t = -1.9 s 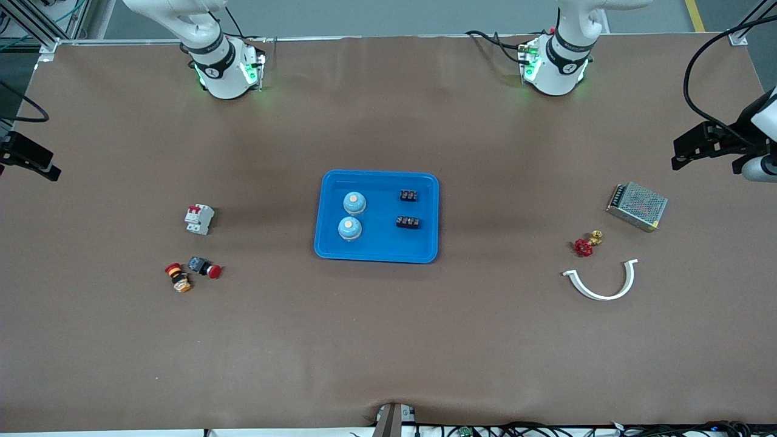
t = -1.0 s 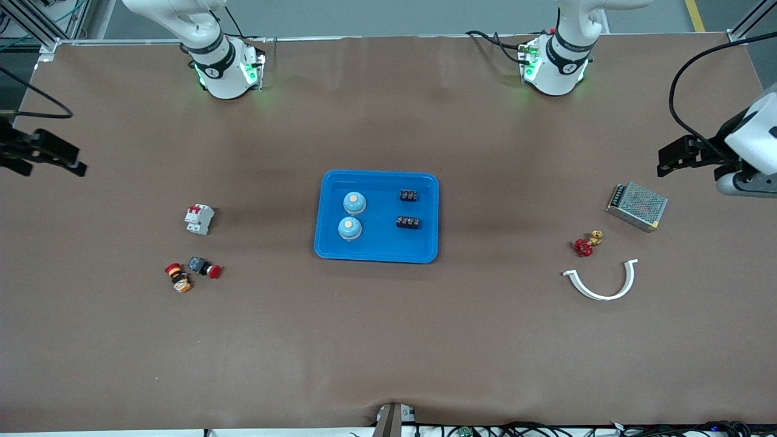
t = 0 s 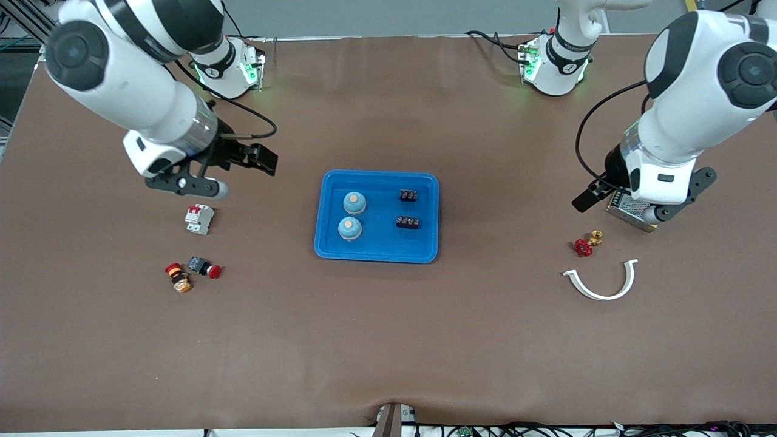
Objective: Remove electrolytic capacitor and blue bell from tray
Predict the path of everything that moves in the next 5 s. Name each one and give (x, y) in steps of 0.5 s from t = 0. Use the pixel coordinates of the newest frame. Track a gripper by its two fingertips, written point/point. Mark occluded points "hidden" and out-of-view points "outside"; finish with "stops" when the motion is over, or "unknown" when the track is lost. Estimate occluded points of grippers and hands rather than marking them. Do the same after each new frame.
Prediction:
robot's left gripper: (577, 207)/(608, 181) (554, 214)/(569, 180) (510, 210)/(517, 176) (479, 205)/(481, 170) (441, 197)/(443, 165) (429, 198)/(430, 167) (424, 205)/(425, 175) (415, 210)/(416, 181) (410, 210)/(412, 181) stops
robot's right gripper: (232, 166)/(273, 171) (285, 188)/(323, 192) (315, 201)/(350, 206) (324, 216)/(357, 220) (325, 220)/(356, 225) (327, 228)/(358, 232) (330, 228)/(361, 231) stops

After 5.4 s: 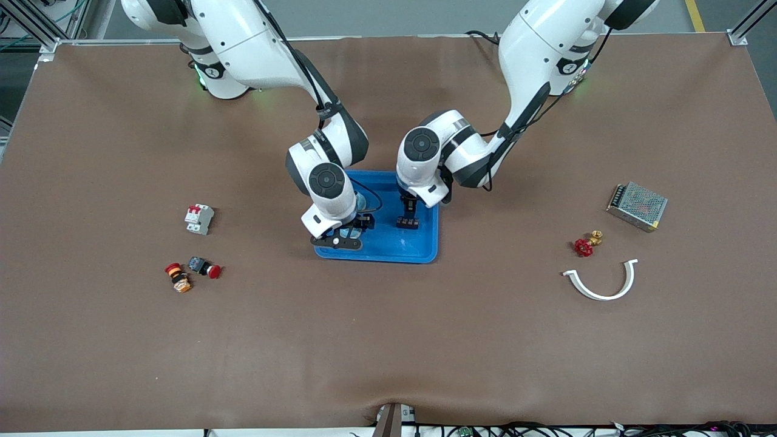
light blue bell: (350, 228) (350, 228) (348, 229) (296, 226) (204, 221) (112, 215) (124, 215) (135, 221) (141, 226) (146, 231) (147, 232)
robot's left gripper: (408, 211)/(409, 182) (407, 208)/(408, 186) (408, 204)/(409, 194) (406, 206)/(407, 195) (414, 206)/(416, 196) (434, 204)/(440, 194) (466, 191)/(475, 184) (499, 192)/(511, 189) (505, 191)/(517, 191) stops
robot's right gripper: (333, 226)/(363, 229) (333, 226)/(363, 229) (338, 228)/(359, 230) (305, 222)/(329, 221) (200, 222)/(229, 215) (93, 218)/(120, 205) (109, 219)/(132, 207) (120, 223)/(142, 212) (130, 232)/(151, 222) stops

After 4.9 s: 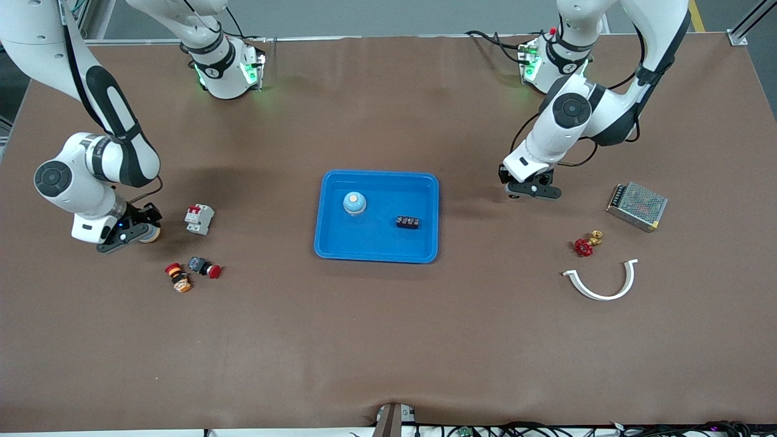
robot's left gripper: (509, 189)/(520, 190) (509, 188)/(520, 190) (506, 187)/(517, 189) (506, 187)/(516, 190) (519, 195)/(530, 197) (520, 197)/(531, 199) (520, 198)/(531, 200) (522, 199)/(538, 200) (514, 204)/(546, 203) (504, 214)/(534, 200) (493, 223)/(510, 196)
robot's right gripper: (133, 236)/(155, 225) (114, 237)/(145, 222) (95, 228)/(136, 219) (226, 204)/(266, 207) (274, 211)/(312, 216) (314, 212)/(349, 215) (322, 208)/(355, 210) (324, 204)/(356, 206) (333, 204)/(364, 205) (335, 205)/(365, 205) (339, 202)/(369, 202)

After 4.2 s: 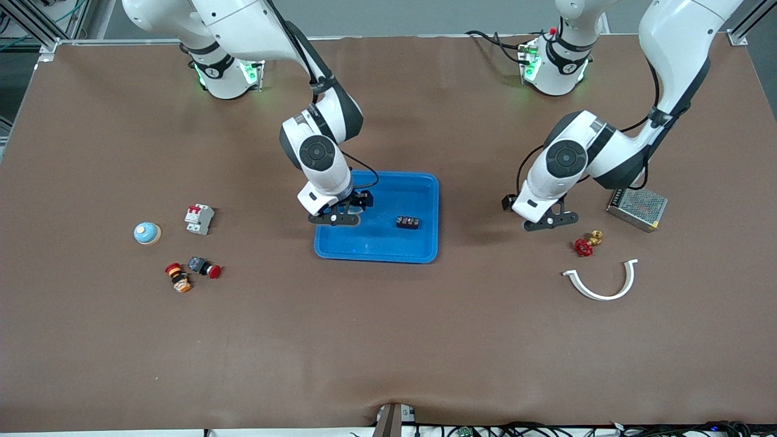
light blue bell: (354, 203) (354, 203) (354, 203) (354, 204) (352, 205) (294, 218) (234, 231) (223, 239) stops
robot's left gripper: (513, 208)/(545, 202) (499, 220)/(522, 198) (481, 221)/(492, 192) (456, 215)/(464, 185) (441, 221)/(446, 191) (428, 231)/(430, 202) (419, 238)/(422, 209) (410, 235)/(413, 206) (408, 234)/(411, 206) (407, 234)/(410, 206) (408, 227)/(409, 216)
robot's right gripper: (332, 206)/(363, 207) (339, 201)/(369, 202) (338, 203)/(368, 204) (340, 204)/(367, 205) (342, 206)/(362, 207) (278, 211)/(301, 207) (214, 231)/(236, 222) (211, 240)/(232, 231) (214, 246)/(235, 237) stops

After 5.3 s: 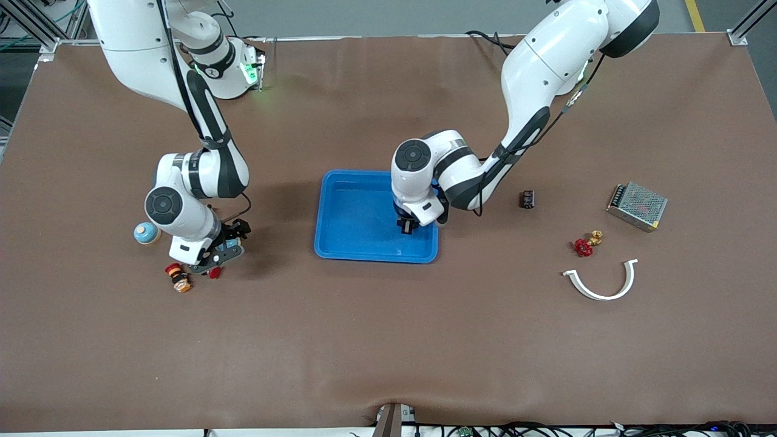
robot's left gripper: (408, 228)/(409, 217) (420, 232)/(423, 221) (446, 228)/(453, 218) (487, 238)/(497, 231) (510, 252)/(522, 248) (514, 247)/(525, 246) (528, 235)/(540, 235) (529, 230)/(541, 230) (527, 233)/(539, 233) (529, 239)/(541, 240) (528, 242)/(539, 242)
robot's right gripper: (213, 249)/(242, 236) (205, 233)/(238, 221) (161, 209)/(201, 202) (31, 177)/(79, 174) outside/(39, 180) (18, 195)/(66, 195) (13, 196)/(62, 195) (20, 197)/(69, 196) (14, 199)/(64, 197) outside/(50, 208) (4, 209)/(51, 215)

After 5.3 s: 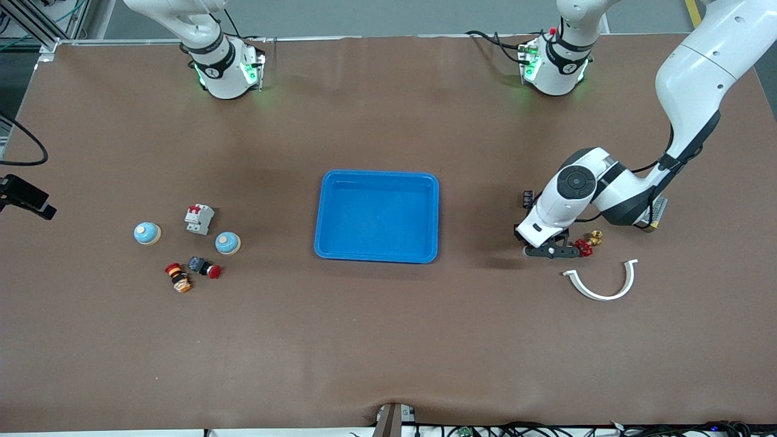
robot's left gripper: (528, 242)/(540, 243) (528, 243)/(540, 243) (521, 243)/(539, 242) (512, 241)/(543, 238) (525, 242)/(557, 237) (543, 249)/(577, 243) (558, 256)/(594, 250) (584, 258)/(621, 251) (614, 247)/(653, 242) (643, 237)/(685, 233) (656, 219)/(704, 214)

